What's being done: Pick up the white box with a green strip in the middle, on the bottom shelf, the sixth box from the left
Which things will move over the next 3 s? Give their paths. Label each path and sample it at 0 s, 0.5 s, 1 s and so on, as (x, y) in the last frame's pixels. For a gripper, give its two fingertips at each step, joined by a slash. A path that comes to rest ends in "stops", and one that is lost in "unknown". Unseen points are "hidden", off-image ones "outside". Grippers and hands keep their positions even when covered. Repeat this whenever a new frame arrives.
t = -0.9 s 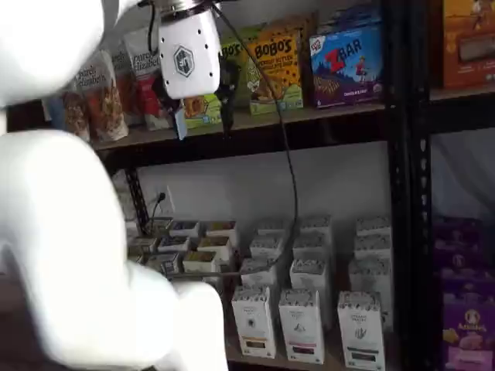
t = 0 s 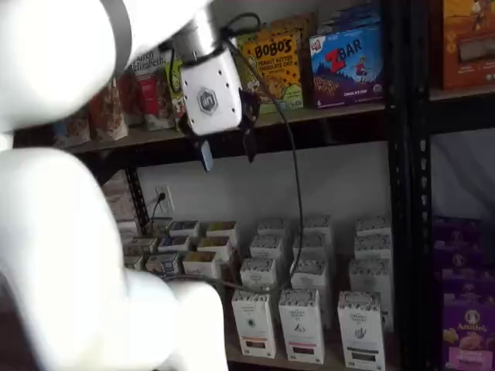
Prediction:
gripper: (211, 164)/(251, 155) (230, 205)/(267, 199) (244, 250)/(280, 246) (259, 282)/(295, 281) (271, 300)/(305, 299) (278, 304)/(311, 303) (290, 308)/(321, 307)

